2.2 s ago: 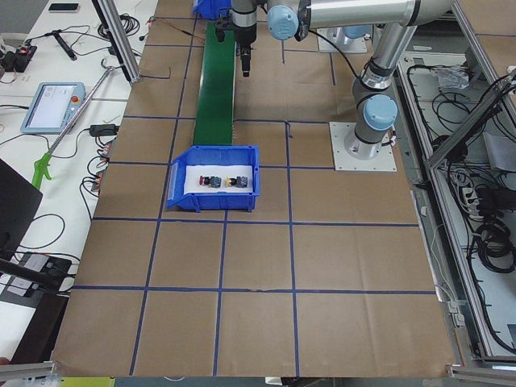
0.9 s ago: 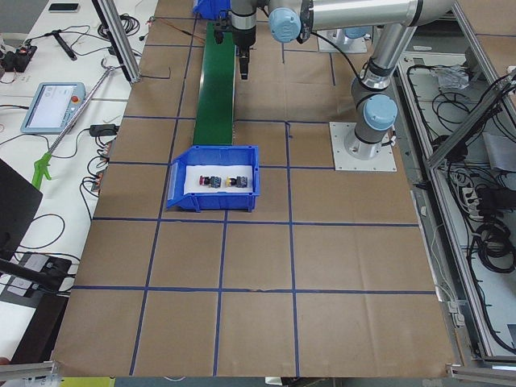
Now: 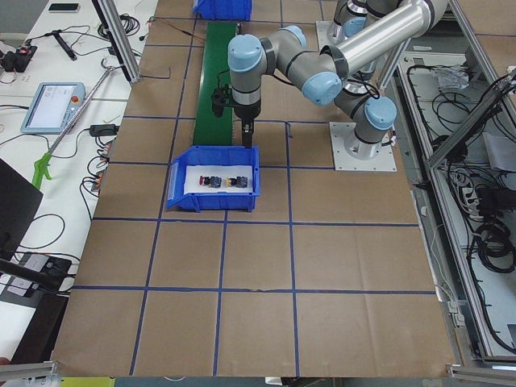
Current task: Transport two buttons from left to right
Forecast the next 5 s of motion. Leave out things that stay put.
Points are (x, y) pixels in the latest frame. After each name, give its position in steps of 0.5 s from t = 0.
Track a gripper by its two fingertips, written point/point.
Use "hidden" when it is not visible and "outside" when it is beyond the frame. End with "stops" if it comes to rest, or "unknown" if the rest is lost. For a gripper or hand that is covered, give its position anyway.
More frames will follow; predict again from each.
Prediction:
yellow push button: (236, 182) (236, 182) (236, 182) (236, 182) (236, 182) (236, 182) (234, 181) (231, 180) (222, 160) (211, 136) (208, 123)
robot's left gripper: (248, 145)/(249, 124) (247, 165)/(249, 143) (249, 176)/(250, 155) (244, 184)/(245, 164) (239, 188)/(240, 168) (239, 191)/(240, 172) (240, 190)/(241, 175) (237, 186)/(237, 178) (227, 176)/(227, 166) (217, 154)/(218, 144) (213, 117)/(215, 109)

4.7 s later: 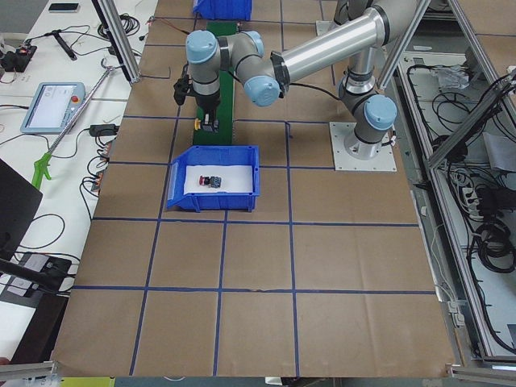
yellow push button: (206, 125) (209, 120) (211, 116) (214, 112) (215, 112) (215, 110) (216, 106) (216, 103) hidden hidden hidden
robot's left gripper: (212, 135)/(214, 126) (216, 109)/(217, 102) (216, 113)/(217, 106) (219, 119)/(220, 112) (219, 118)/(219, 111) (211, 111)/(211, 95) (208, 91)/(209, 75) (204, 105)/(207, 87) (205, 138)/(210, 118) (209, 162)/(213, 140) (207, 174)/(212, 152)

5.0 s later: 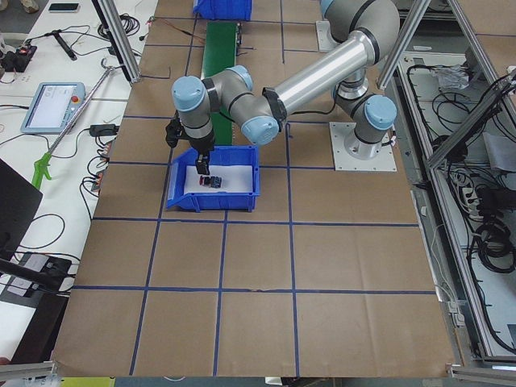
yellow push button: hidden hidden hidden (218, 82) (218, 79) (218, 75) (218, 72) (218, 69) hidden hidden (219, 60)
red push button: (210, 181) (210, 181) (210, 181) (210, 181) (210, 181) (209, 178) (207, 176) (208, 165) (213, 141) (212, 117) (211, 101)
robot's left gripper: (207, 175)/(212, 153) (210, 183)/(214, 163) (211, 188)/(215, 168) (208, 187)/(212, 168) (208, 190)/(212, 171) (208, 189)/(211, 176) (206, 186)/(207, 178) (206, 169)/(208, 160) (211, 148)/(213, 139) (209, 124)/(210, 116) (211, 101)/(212, 94)

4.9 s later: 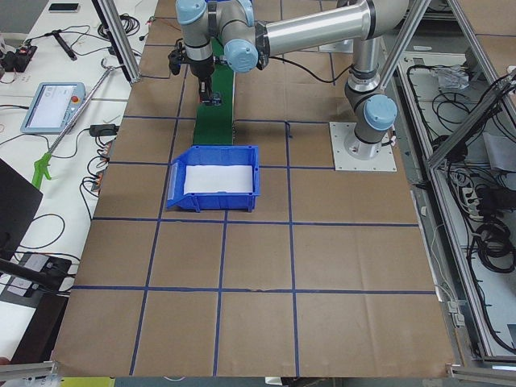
yellow push button: (219, 60) hidden hidden hidden hidden hidden hidden (221, 36) (221, 35) (220, 31) (219, 21)
red push button: (211, 99) (212, 105) (212, 111) (213, 116) (213, 113) (213, 111) (213, 107) (214, 103) (214, 100) (214, 96) (214, 92)
robot's left gripper: (210, 103)/(210, 95) (214, 106)/(215, 99) (213, 120)/(214, 113) (212, 122)/(213, 115) (209, 120)/(210, 107) (215, 104)/(217, 88) (239, 80)/(239, 64) (249, 78)/(249, 61) stops
robot's right gripper: outside outside outside outside outside (237, 6)/outside (223, 17)/(226, 7) (216, 33)/(219, 22) (219, 37)/(222, 27) (222, 39)/(225, 31) (221, 28)/(222, 24)

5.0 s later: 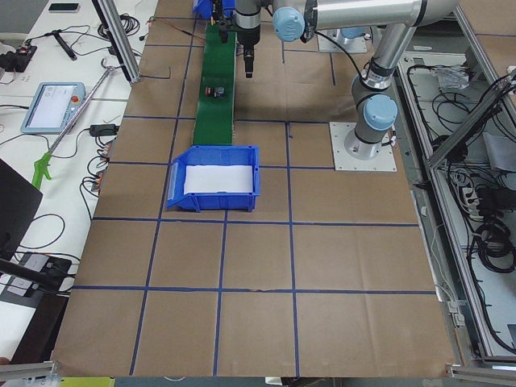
red push button: (214, 92) (215, 89) (215, 86) (215, 83) (216, 79) (216, 76) (217, 72) (217, 69) (217, 65) (217, 63) (217, 60)
robot's right gripper: (221, 27)/(222, 23) outside outside outside (238, 2)/outside (239, 6)/(240, 2) (237, 4)/outside outside outside outside (225, 10)/(226, 0)

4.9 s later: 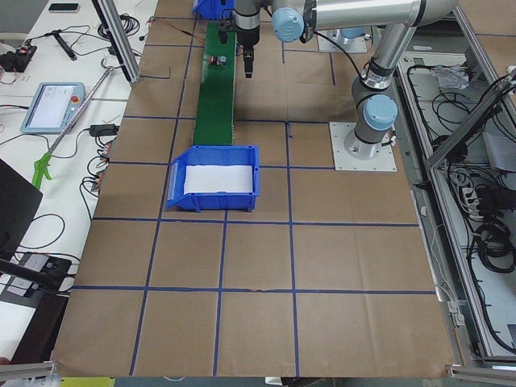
red push button: (217, 60) (217, 57) (218, 54) (218, 51) (218, 48) (218, 46) (218, 43) (218, 34) (218, 23) hidden hidden
robot's right gripper: (224, 8)/outside (227, 15)/(228, 4) (228, 18)/(229, 8) (226, 22)/(227, 11) (222, 29)/(224, 19) (219, 39)/(221, 29) (218, 46)/(220, 36) (220, 46)/(221, 40) (216, 22)/(217, 17) outside outside

